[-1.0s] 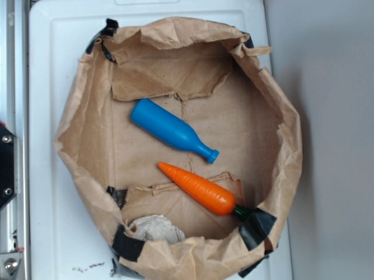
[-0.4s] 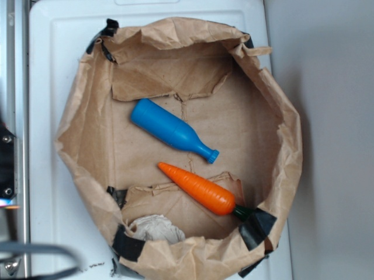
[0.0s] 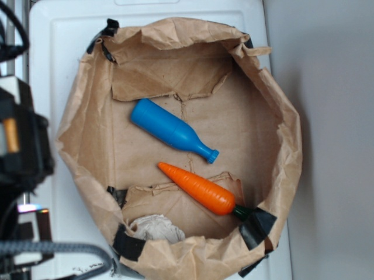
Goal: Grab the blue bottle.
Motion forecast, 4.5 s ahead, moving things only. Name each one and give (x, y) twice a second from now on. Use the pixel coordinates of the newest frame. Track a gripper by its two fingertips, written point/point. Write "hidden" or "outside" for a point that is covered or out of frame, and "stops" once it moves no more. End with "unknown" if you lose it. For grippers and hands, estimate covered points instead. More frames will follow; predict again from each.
robot's right gripper: (16, 137)/(28, 241) (12, 134)/(8, 240) (10, 134)/(7, 240) (71, 129)/(75, 223) (179, 98)/(186, 168) (193, 97)/(185, 159) (194, 96)/(185, 158) (172, 93)/(158, 148) (163, 100)/(150, 148) (161, 108)/(153, 147)

